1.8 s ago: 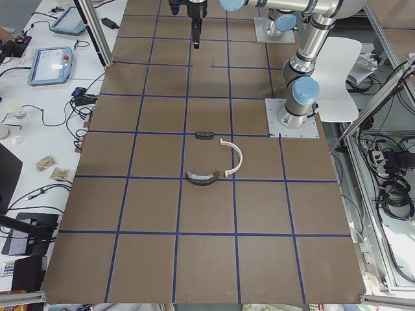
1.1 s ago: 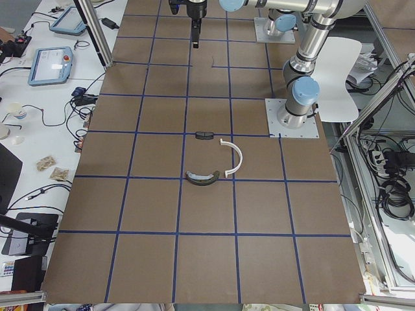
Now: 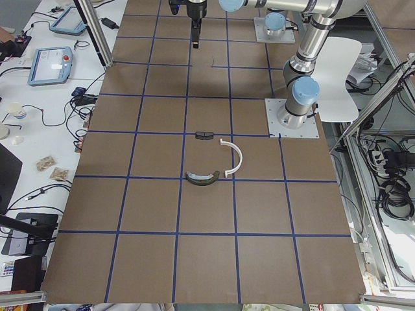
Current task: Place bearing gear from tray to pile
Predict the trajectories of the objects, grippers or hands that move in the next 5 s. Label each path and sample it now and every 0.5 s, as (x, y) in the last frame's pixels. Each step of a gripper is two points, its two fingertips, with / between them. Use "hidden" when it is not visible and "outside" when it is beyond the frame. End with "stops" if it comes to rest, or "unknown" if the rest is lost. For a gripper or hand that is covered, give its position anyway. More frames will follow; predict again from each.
robot's right gripper: outside outside outside outside outside outside outside outside outside (185, 38)/(185, 36) (193, 64)/(193, 61)

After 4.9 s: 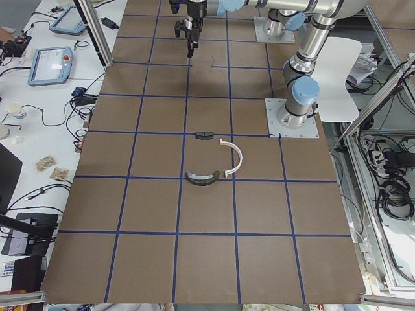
small black bearing gear: (190, 57) (190, 62) (190, 67) (190, 67) (190, 67) (190, 67) (190, 67) (188, 69) (185, 73) (187, 95) (193, 131)
robot's left gripper: (196, 48)/(198, 35) (195, 49)/(197, 36) (192, 51)/(194, 37) (185, 48)/(186, 34) (188, 62)/(189, 50) (190, 71)/(190, 60) (191, 73)/(192, 64) (189, 69)/(189, 66) (185, 69)/(185, 66) (184, 94)/(185, 91) (193, 132)/(194, 129)
robot's right gripper: (192, 60)/(192, 57) (191, 65)/(191, 59) (186, 30)/(185, 20) outside outside outside outside outside outside outside outside

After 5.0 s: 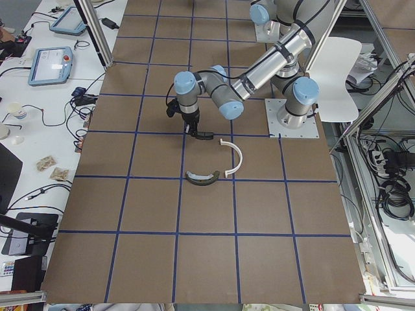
small black bearing gear: (194, 135) (200, 143) (206, 151) (208, 154) stops
small black bearing gear: hidden hidden hidden hidden (171, 1) hidden hidden hidden hidden (187, 66) (187, 66)
robot's left gripper: (194, 136)/(195, 132) (206, 153)/(207, 149) (205, 156)/(207, 150) (186, 141)/(191, 130) (179, 115)/(182, 104) (179, 90)/(181, 78) (183, 82)/(184, 71) (183, 81)/(184, 70) (186, 71)/(186, 62) (187, 69)/(187, 61) (187, 71)/(187, 65)
robot's right gripper: outside outside outside outside outside (175, 37)/(176, 35) (187, 64)/(187, 61) (179, 53)/(182, 46) (181, 7)/outside outside outside

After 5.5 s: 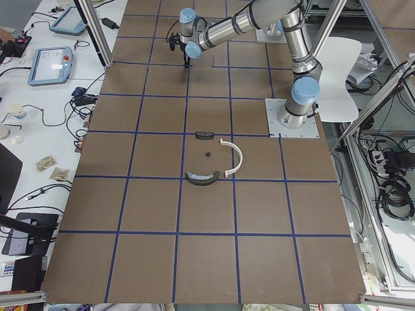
small black bearing gear: (187, 66) (190, 96) (194, 126) (198, 155) (206, 161) stops
robot's left gripper: (187, 68)/(187, 65) (182, 77)/(182, 74) (186, 114)/(187, 111) (200, 155)/(201, 150) (208, 164)/(209, 159) (209, 162)/(209, 158) (205, 160)/(206, 153) (194, 139)/(196, 130) (190, 80)/(191, 69) (195, 46)/(196, 35) (188, 52)/(191, 39)

